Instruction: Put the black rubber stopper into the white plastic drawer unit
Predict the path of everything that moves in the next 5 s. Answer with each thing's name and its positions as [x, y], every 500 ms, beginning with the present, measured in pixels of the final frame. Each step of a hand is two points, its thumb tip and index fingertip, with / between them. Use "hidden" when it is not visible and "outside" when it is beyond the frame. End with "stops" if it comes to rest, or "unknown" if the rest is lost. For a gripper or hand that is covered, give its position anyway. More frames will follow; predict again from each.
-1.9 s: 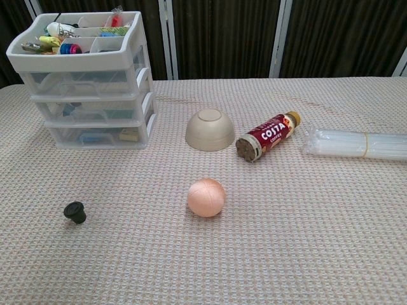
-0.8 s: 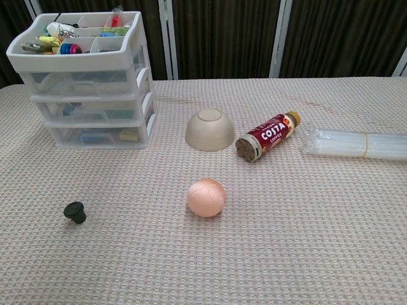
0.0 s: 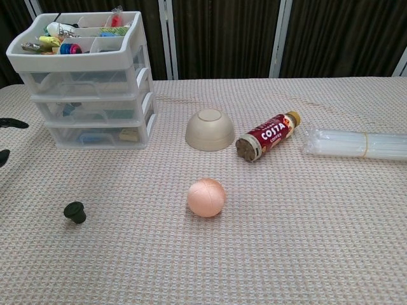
clear plastic drawer: [93, 108] [93, 108] [93, 108] [95, 109] [96, 111] [96, 116] [96, 120] [96, 120] [96, 120] [97, 127] [97, 136]
left robot hand: [8, 151]/[28, 126] [65, 142]/[77, 124] [89, 141]/[98, 123] [104, 140]/[112, 124] [106, 143]/[118, 128] [103, 150]/[119, 135] [88, 154]/[113, 135] [65, 138]/[94, 117] [45, 127]/[72, 111] [45, 136]/[68, 135] [43, 147]/[67, 149]

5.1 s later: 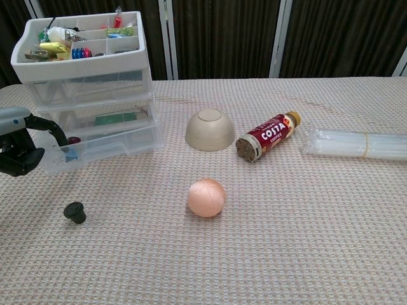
black rubber stopper: [75, 212] [75, 212] [75, 212] [75, 212] [75, 212] [75, 212] [75, 212] [75, 213] [80, 205] [92, 169] [86, 117]
left robot hand: [43, 149]/[66, 151] [46, 169]/[76, 128] [37, 202]/[74, 159] [43, 217]/[65, 194] [55, 217]/[79, 192] [58, 222]/[82, 196] [62, 222]/[79, 201] [69, 220]/[81, 206] [75, 212]/[86, 200] [86, 177]/[97, 163] [81, 123]/[91, 111]

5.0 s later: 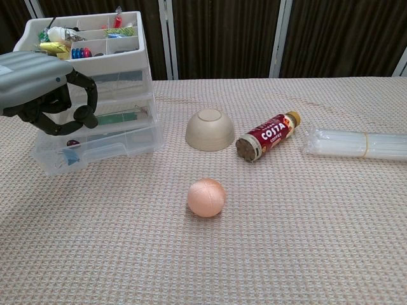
black rubber stopper: [86, 117] [125, 133] [130, 139] [132, 140] [132, 140] [125, 134] [115, 122] [110, 120] [111, 119] [112, 115] [112, 109]
clear plastic drawer: [97, 138] [97, 138] [97, 138] [97, 138] [97, 138] [95, 131] [88, 119] [85, 116] [86, 116] [89, 112] [91, 107]
left robot hand: [81, 123]/[91, 111] [104, 119]/[125, 95] [75, 129]/[107, 107] [49, 171]/[87, 140] [47, 191]/[93, 163] [53, 180]/[92, 147] [44, 167]/[76, 133] [42, 163]/[71, 129] [51, 160]/[76, 127] [57, 155]/[79, 122] [57, 148]/[74, 114]

